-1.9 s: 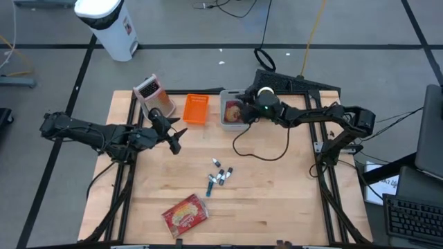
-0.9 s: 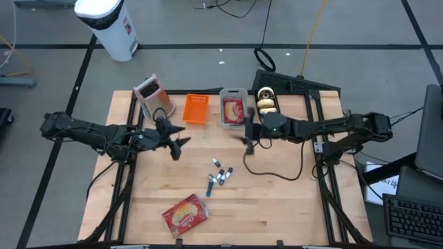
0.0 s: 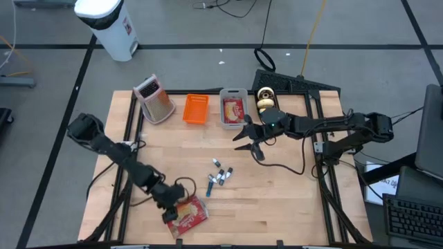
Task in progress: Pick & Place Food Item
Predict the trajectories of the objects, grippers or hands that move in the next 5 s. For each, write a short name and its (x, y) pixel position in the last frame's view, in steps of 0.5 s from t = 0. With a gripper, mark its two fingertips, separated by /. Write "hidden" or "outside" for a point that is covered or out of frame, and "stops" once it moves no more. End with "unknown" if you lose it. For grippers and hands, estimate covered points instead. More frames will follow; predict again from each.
red snack packet: (185, 215) (186, 216) (183, 215) (177, 198) (170, 181) (170, 181) (170, 181) (170, 181) (176, 173) (187, 154) (191, 148)
red snack packet: (186, 217) (186, 218) (184, 216) (177, 199) (170, 182) stops
robot's left gripper: (174, 211)/(176, 220) (180, 220)/(182, 229) (176, 215)/(178, 223) (171, 201)/(173, 206) (160, 183)/(162, 185) (148, 180)/(153, 188) (151, 172)/(157, 183) (155, 178)/(156, 181) (160, 172)/(160, 172) (174, 148)/(174, 148) (176, 142)/(176, 142)
robot's right gripper: (234, 149)/(232, 141) (235, 149)/(232, 142) (235, 149)/(232, 142) (235, 149)/(233, 142) (235, 149)/(233, 142) (236, 151)/(234, 144) (237, 151)/(234, 144) (237, 151)/(234, 144) (236, 151)/(234, 144) (232, 146)/(231, 139) (222, 148)/(221, 141)

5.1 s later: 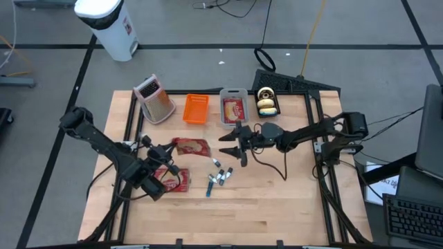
red snack packet: (191, 147) (196, 145) (198, 144) (201, 143) (202, 149) (204, 156) (203, 155) (204, 154) (211, 141) (219, 117) (229, 110)
robot's left gripper: (177, 141)/(177, 141) (182, 138)/(183, 138) (187, 137)/(187, 137) (188, 137)/(188, 138) (188, 142)/(192, 146) (180, 144)/(187, 157) (182, 158)/(185, 175) (187, 157)/(185, 172) (177, 153)/(172, 168) (177, 148)/(174, 162) (177, 148)/(174, 162)
robot's right gripper: (219, 149)/(218, 140) (213, 148)/(213, 136) (213, 148)/(213, 138) (213, 146)/(213, 144) (214, 147)/(214, 146) (216, 154)/(216, 154) (216, 154)/(216, 154) (216, 152)/(216, 151) (223, 142)/(223, 141) (230, 113)/(230, 112) (238, 93)/(238, 93)

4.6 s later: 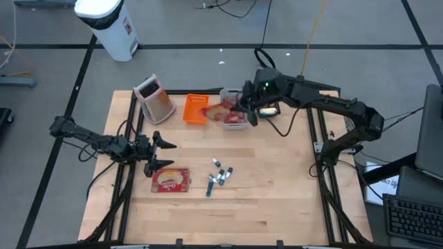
red snack packet: (220, 111) (231, 109) stops
robot's left gripper: (177, 147)/(174, 162) (177, 148)/(174, 162) (177, 148)/(174, 162) (177, 148)/(174, 162) (177, 148)/(174, 162) (177, 148)/(174, 162) (177, 148)/(174, 162) (177, 148)/(174, 162) (177, 147)/(174, 161) (177, 151)/(175, 160) (158, 173)/(167, 175)
robot's right gripper: (231, 109)/(231, 109) (238, 95)/(238, 94) (246, 109)/(246, 109) (244, 116)/(244, 116) (243, 112)/(242, 109) (234, 104)/(234, 95) (225, 86)/(226, 76) (222, 125)/(221, 115) (227, 142)/(225, 134) (246, 139)/(245, 130) (248, 140)/(247, 131)

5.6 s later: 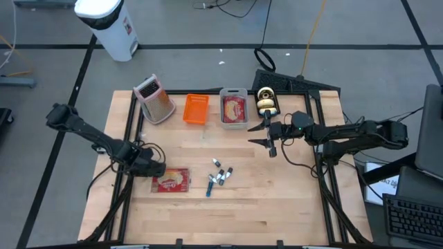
red snack packet: (170, 181) (170, 181) (170, 181) (175, 171) (180, 161) (185, 156) (191, 167) (198, 166) (199, 151) (210, 138) (207, 136)
robot's left gripper: (148, 174)/(160, 174) (153, 172)/(163, 173) (156, 171)/(162, 172) (162, 165)/(162, 165) (174, 155)/(174, 155) (184, 154)/(184, 154) (190, 160)/(190, 160) (196, 159)/(196, 159) (195, 146)/(195, 146) (198, 130)/(198, 130) (198, 126)/(198, 126)
robot's right gripper: (248, 140)/(247, 131) (248, 140)/(247, 131) (248, 140)/(247, 132) (248, 140)/(247, 132) (248, 139)/(247, 131) (238, 142)/(238, 134) (217, 161)/(213, 150) (206, 167)/(202, 157) (214, 157)/(212, 147) (214, 144)/(213, 133) (214, 146)/(213, 138)

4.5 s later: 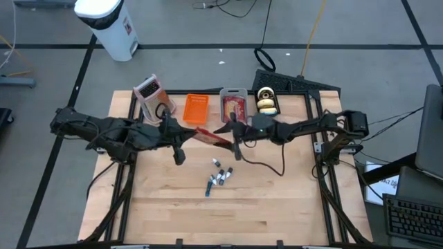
red snack packet: (210, 138) (207, 136) (206, 138) (214, 147) (223, 156) (224, 155) (225, 159) (225, 161) (222, 154) (216, 137) (214, 131)
robot's left gripper: (198, 130)/(198, 130) (198, 126)/(198, 126) (198, 126)/(198, 126) (183, 119)/(183, 120) (214, 153)/(214, 156) (220, 149)/(221, 161) (219, 143)/(220, 155) (216, 150)/(217, 161) (213, 147)/(213, 148) (210, 139)/(210, 140) (207, 133)/(207, 134)
robot's right gripper: (214, 144)/(213, 133) (214, 146)/(213, 138) (214, 142)/(214, 141) (227, 145)/(227, 144) (237, 159)/(237, 158) (237, 159)/(237, 158) (239, 162)/(239, 162) (237, 163)/(237, 163) (241, 160)/(240, 156) (249, 152)/(249, 145) (237, 131)/(238, 123)

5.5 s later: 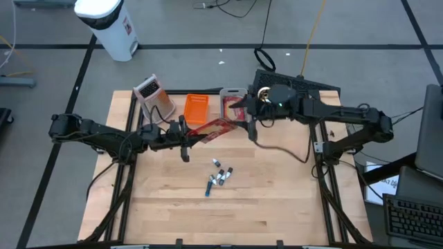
red snack packet: (213, 130) (213, 129) (213, 129) (213, 128) (227, 112) (235, 105) stops
robot's left gripper: (207, 133)/(207, 133) (207, 133)/(207, 133) (207, 132)/(207, 133) (206, 127)/(208, 133) (196, 117)/(201, 133) stops
robot's right gripper: (229, 123)/(230, 109) (223, 125)/(223, 117) (225, 123)/(224, 118) (227, 122)/(227, 122) (238, 104)/(238, 104) (248, 101)/(248, 101) (245, 113)/(245, 113) (242, 113)/(242, 113) (240, 107)/(239, 104) (234, 83)/(233, 75) (231, 95)/(232, 86)

